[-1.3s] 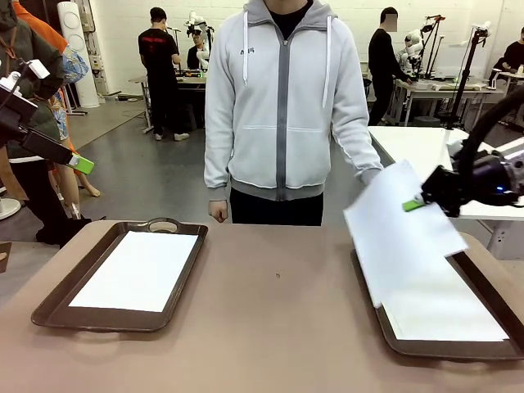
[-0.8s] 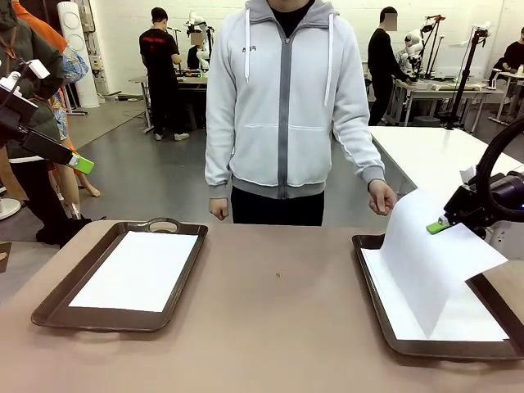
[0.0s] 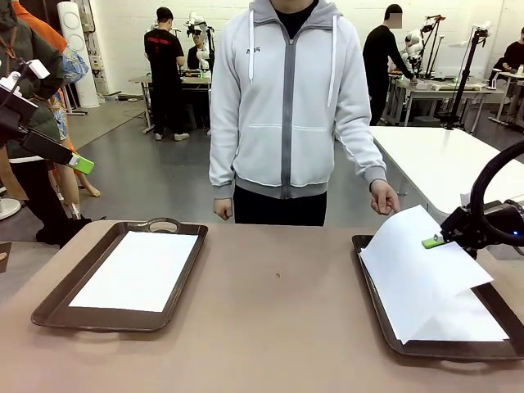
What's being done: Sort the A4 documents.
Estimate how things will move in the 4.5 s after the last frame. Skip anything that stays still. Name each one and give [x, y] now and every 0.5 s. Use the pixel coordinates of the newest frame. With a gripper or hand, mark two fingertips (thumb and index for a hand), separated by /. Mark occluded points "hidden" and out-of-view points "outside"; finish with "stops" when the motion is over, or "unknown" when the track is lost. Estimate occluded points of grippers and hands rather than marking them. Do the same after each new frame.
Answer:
white A4 sheet: [416, 269] [423, 276] [429, 282] [429, 286] [429, 291] stops
hand on the left: [230, 217]/[225, 219] [231, 217]/[226, 218] [231, 216]/[226, 217] [229, 215]/[224, 217] [230, 216]/[225, 217] [232, 217]/[227, 219] [235, 213]/[231, 216] [240, 199]/[237, 205] [243, 198]/[241, 205] outside
hand on the right: [382, 210]/[400, 217] [381, 211]/[400, 224] [380, 212]/[400, 228] [379, 212]/[399, 228] [379, 213]/[399, 228] [382, 214]/[402, 228] [387, 212]/[407, 227] [395, 211]/[413, 226] [388, 208]/[404, 224] [352, 211]/[362, 220]
robot's right gripper: [424, 246]/[424, 246] [440, 259]/[440, 258] [438, 266]/[438, 266] [443, 273]/[442, 273] [441, 285]/[440, 285] [446, 288]/[439, 283] [458, 288]/[438, 275] [479, 284]/[448, 269] [484, 284]/[452, 269] [484, 284]/[452, 269]

